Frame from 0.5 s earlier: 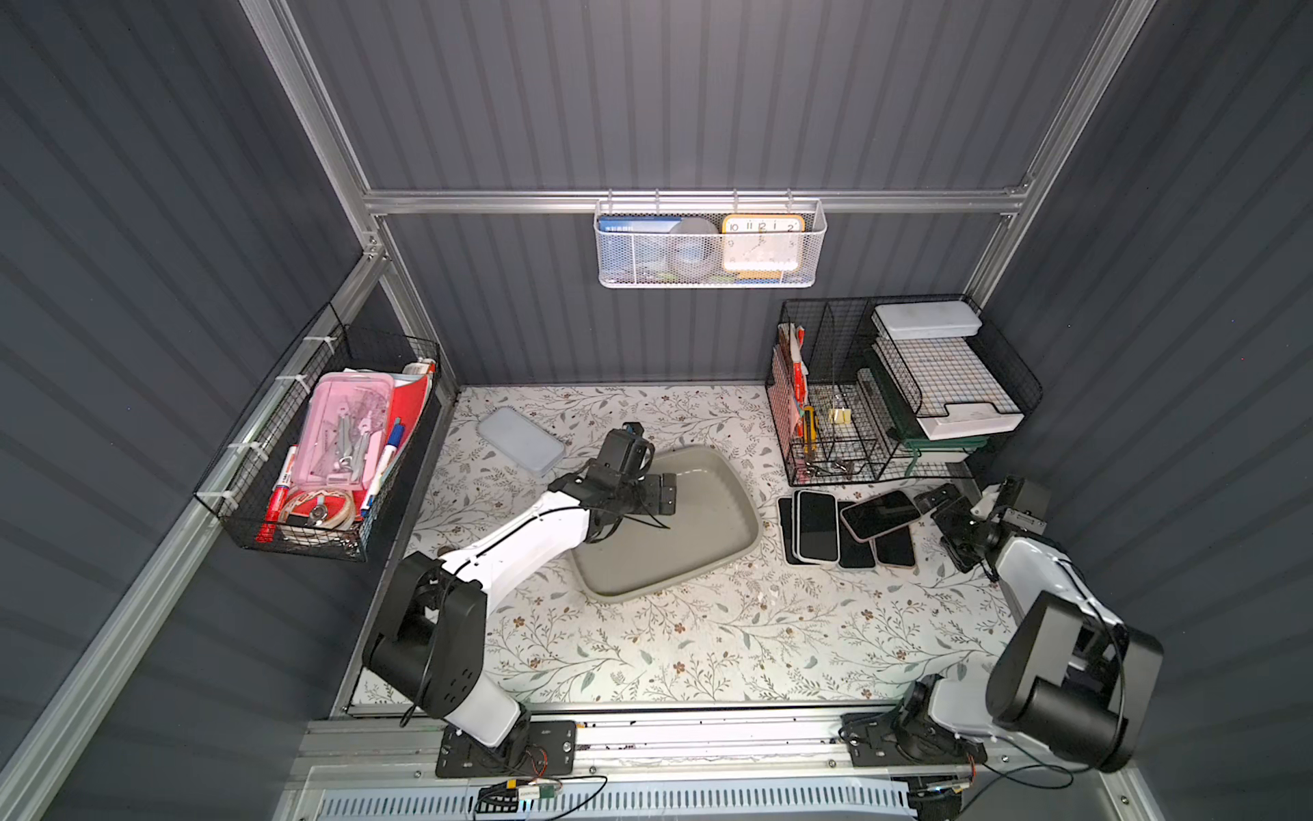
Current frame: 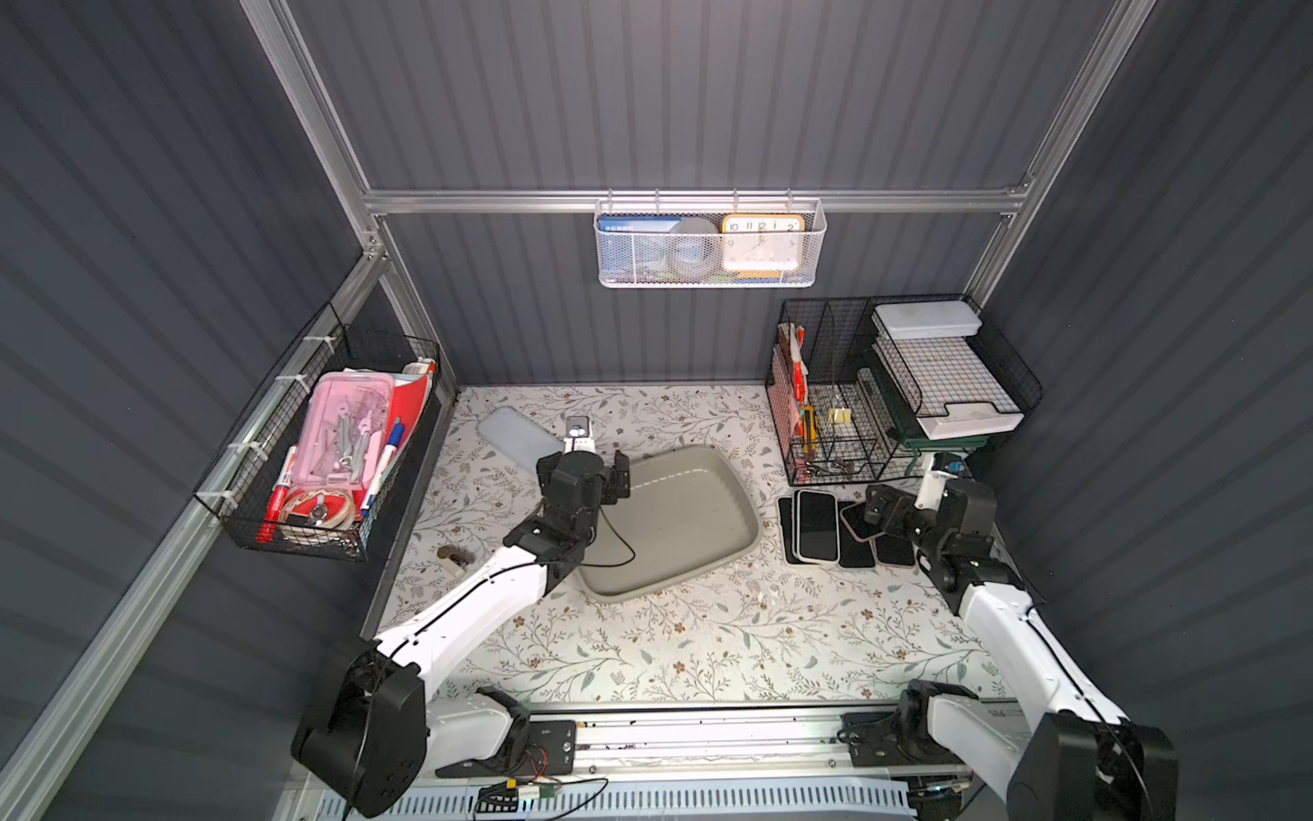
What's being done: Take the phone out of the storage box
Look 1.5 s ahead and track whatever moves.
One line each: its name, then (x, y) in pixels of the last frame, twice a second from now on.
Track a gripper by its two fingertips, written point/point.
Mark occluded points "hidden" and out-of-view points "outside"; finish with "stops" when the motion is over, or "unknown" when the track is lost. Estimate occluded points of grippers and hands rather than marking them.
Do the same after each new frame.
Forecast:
robot's left gripper: (564, 454)/(618, 453) (494, 476)/(544, 462) (505, 474)/(553, 463) (506, 473)/(554, 462)
robot's right gripper: (868, 491)/(915, 503) (851, 488)/(899, 489) (849, 492)/(896, 492) (841, 488)/(885, 489)

